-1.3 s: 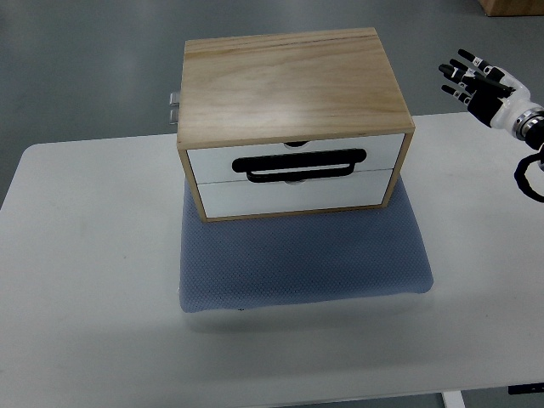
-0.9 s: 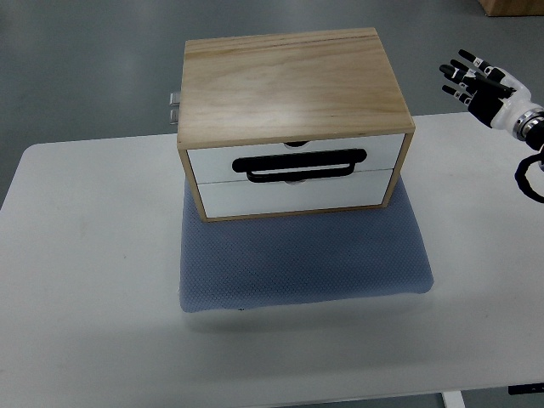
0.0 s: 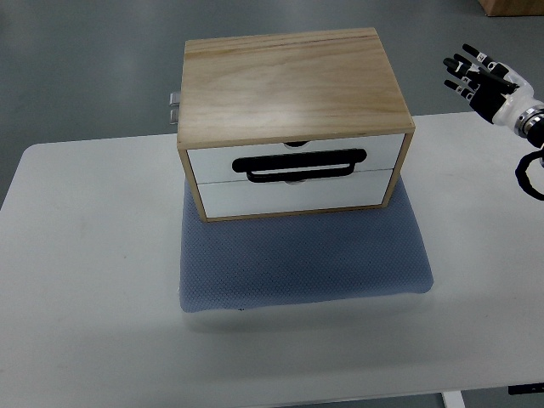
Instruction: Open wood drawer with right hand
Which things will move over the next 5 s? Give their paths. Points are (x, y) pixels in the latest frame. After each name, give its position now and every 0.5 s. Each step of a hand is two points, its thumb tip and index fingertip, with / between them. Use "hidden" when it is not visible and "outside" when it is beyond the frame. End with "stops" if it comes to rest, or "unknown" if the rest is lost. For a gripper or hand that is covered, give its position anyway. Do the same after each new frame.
black and white robot hand: (445, 61)/(464, 47) (446, 63)/(465, 49) (445, 64)/(463, 49) outside outside outside outside (339, 147)/(279, 91) (323, 178)/(270, 129) (313, 201)/(265, 156) (314, 207)/(270, 161)

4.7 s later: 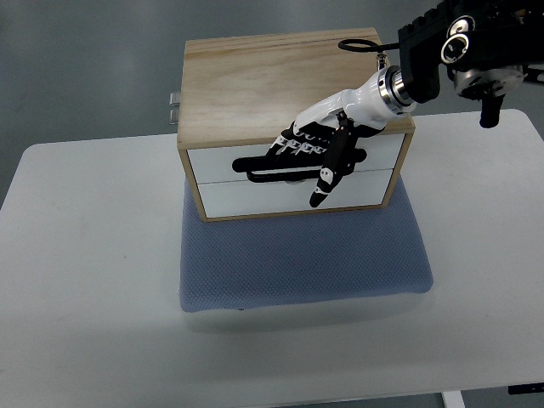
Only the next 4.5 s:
white-fronted wooden drawer with black handle: (296, 159) (296, 159) (297, 164) (299, 172) (301, 179) (303, 185) stops
black and white robot hand: (313, 205)/(265, 160) (315, 208)/(273, 161) (319, 220)/(277, 170) (327, 234)/(280, 186) (338, 248)/(284, 201) (349, 262)/(288, 216) (360, 232)/(292, 185) outside outside outside

